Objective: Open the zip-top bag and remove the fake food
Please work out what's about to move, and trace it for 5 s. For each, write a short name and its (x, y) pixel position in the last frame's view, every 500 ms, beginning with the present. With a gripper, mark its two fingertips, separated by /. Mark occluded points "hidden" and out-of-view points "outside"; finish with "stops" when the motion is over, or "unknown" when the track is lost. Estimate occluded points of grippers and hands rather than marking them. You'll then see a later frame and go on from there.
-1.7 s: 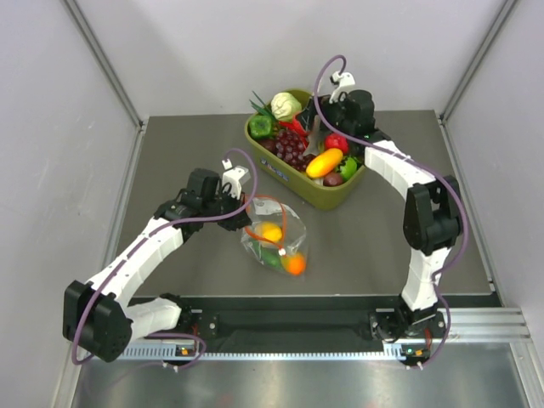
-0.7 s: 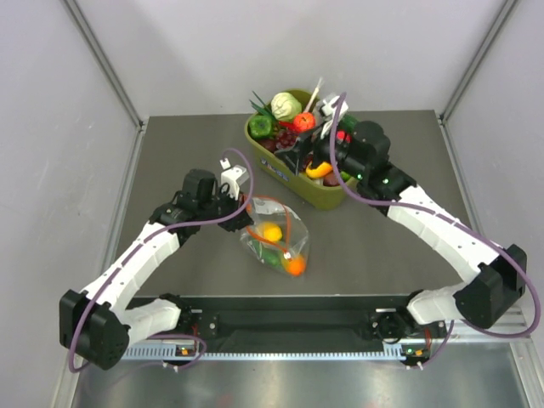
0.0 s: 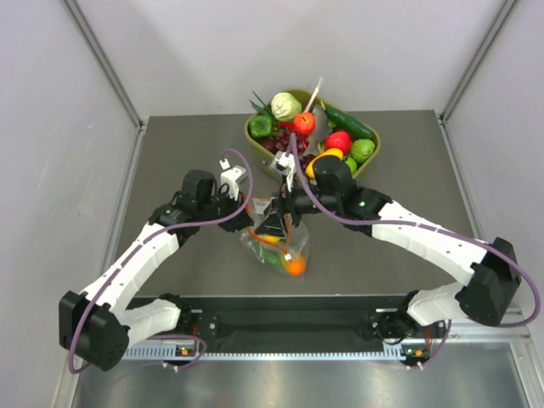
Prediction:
clear zip-top bag with orange zipper: (275, 236) (276, 235) (277, 233) (276, 234) (274, 235) (273, 235) (271, 236) (270, 236) (271, 234) (278, 230) (281, 224)
yellow fake lemon: (269, 232) (268, 232) (266, 232) (263, 232) (260, 234) (257, 234) (255, 234) (254, 233) (257, 228) (266, 220) (268, 212)
orange and green fake mango: (291, 261) (292, 258) (294, 254) (294, 252) (293, 252) (292, 250) (290, 251) (288, 252) (288, 252) (293, 251) (297, 241)
small green fake cucumber: (268, 255) (267, 253) (267, 251) (265, 252) (264, 253) (264, 253) (263, 255) (261, 254) (262, 251) (270, 250) (279, 241)
robot's right gripper: (254, 230)/(263, 213) (256, 226)/(271, 214) (268, 212)/(284, 203) (266, 222)/(280, 212) (256, 228)/(269, 217) (251, 233)/(265, 221) (252, 241)/(268, 227) (252, 241)/(264, 230) (262, 233)/(269, 228) (273, 225)/(281, 219) (273, 214)/(282, 208)

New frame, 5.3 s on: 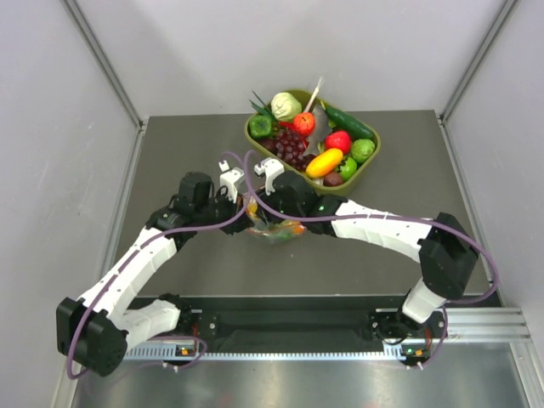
clear zip-top bag with orange zipper: (275, 219) (274, 221) (288, 234) (289, 238) (286, 240) (284, 241) (285, 243) (286, 244) (289, 245) stops
yellow fake lemon: (258, 207) (256, 212) (290, 223) (292, 228) hidden hidden hidden hidden (282, 234) (290, 234) (288, 233)
orange and green fake mango: (291, 228) (290, 234) (304, 253) (304, 258) (300, 259) (296, 259) (296, 261) (299, 264) (307, 265) (308, 268) (308, 262)
small green fake cucumber: (277, 235) (273, 238) (288, 247) (287, 251) (282, 253) (279, 253) (280, 256) (281, 260) (284, 263) (286, 262) (285, 258)
robot's right gripper: (258, 213)/(267, 207) (260, 218)/(268, 211) (270, 204)/(271, 203) (273, 220)/(274, 218) (274, 233)/(283, 226) (284, 238)/(295, 230) (287, 243)/(303, 234) (283, 251)/(301, 242) (292, 245)/(294, 244) (292, 234)/(296, 232) (279, 233)/(298, 222)

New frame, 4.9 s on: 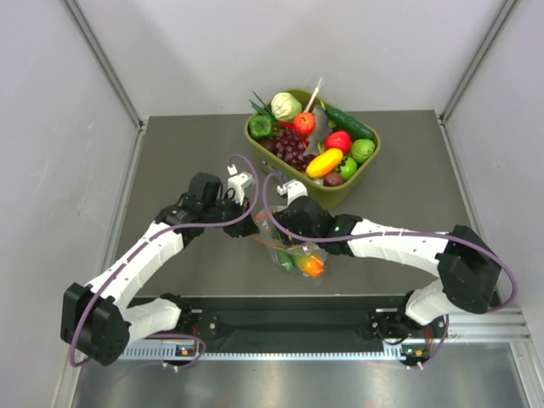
clear zip-top bag with orange zipper: (291, 243) (292, 238) (293, 234) (294, 236) (302, 237) (299, 238) (295, 237) (288, 233) stops
yellow fake lemon: (288, 233) (288, 231) (286, 229) hidden (287, 216) (278, 226) (283, 207) (328, 139) (333, 131) (329, 127) (328, 126)
orange and green fake mango: (308, 263) (313, 250) (313, 245) (316, 248) (326, 251) (324, 254) (320, 255) (312, 253) stops
small green fake cucumber: (285, 259) (290, 253) (292, 252) (295, 254) (308, 253) (307, 253) (302, 249) (292, 237) stops
robot's right gripper: (280, 234)/(299, 223) (272, 225)/(291, 214) (270, 225)/(288, 215) (279, 233)/(295, 225) (277, 220)/(295, 210) (270, 237)/(282, 225) (271, 222)/(281, 208) (322, 141)/(340, 136) (321, 131)/(339, 126) (317, 131)/(336, 125) (316, 133)/(341, 126)

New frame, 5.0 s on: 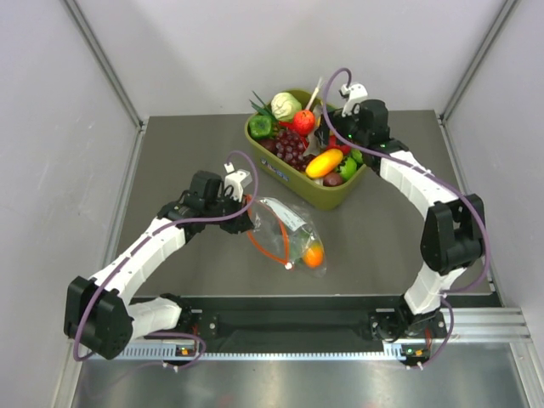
orange and green fake mango: (311, 252) (311, 252) (310, 252) (306, 250) (302, 247) (299, 248) (298, 248) (299, 246) (304, 249) (309, 255) (309, 259)
small green fake cucumber: (292, 239) (292, 239) (291, 240) (288, 244) (284, 249) (280, 250) (279, 252) (281, 252) (286, 255) (289, 261) (288, 264)
robot's right gripper: (316, 133)/(341, 125) (333, 130)/(363, 122) (287, 184)/(310, 164) (250, 247)/(265, 227) (272, 231)/(289, 219) (280, 229)/(292, 222) (266, 229)/(277, 221) (269, 231)/(279, 224) (280, 241)/(292, 232) (284, 249)/(299, 237) (288, 256)/(303, 243)

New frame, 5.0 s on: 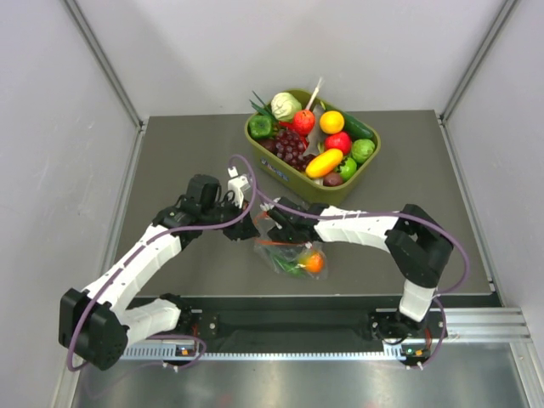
orange and green fake mango: (309, 259) (305, 256) (284, 237) (275, 215) (295, 187) (323, 151) (321, 141) (314, 139) stops
small green fake cucumber: (288, 264) (293, 264) (304, 263) (300, 258) (297, 261) stops
robot's right gripper: (289, 255)/(302, 245) (286, 242)/(299, 233) (268, 233)/(280, 224) (258, 208)/(269, 199) (280, 180)/(293, 171) (324, 131)/(340, 128) (309, 123)/(324, 120) (304, 122)/(318, 120) (302, 125)/(327, 122) (309, 122)/(335, 118) (269, 180)/(291, 164)

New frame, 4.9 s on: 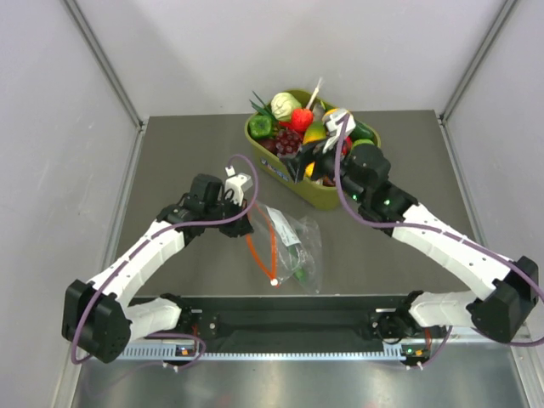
robot's right gripper: (281, 157)/(305, 143) (246, 257)/(256, 235) (242, 257)/(256, 238) (270, 237)/(289, 226) (279, 236)/(289, 231) (273, 241)/(281, 236) (268, 247)/(276, 242) (270, 247)/(273, 245) (271, 237)/(274, 235) (271, 239)/(274, 237) (264, 253)/(266, 251)

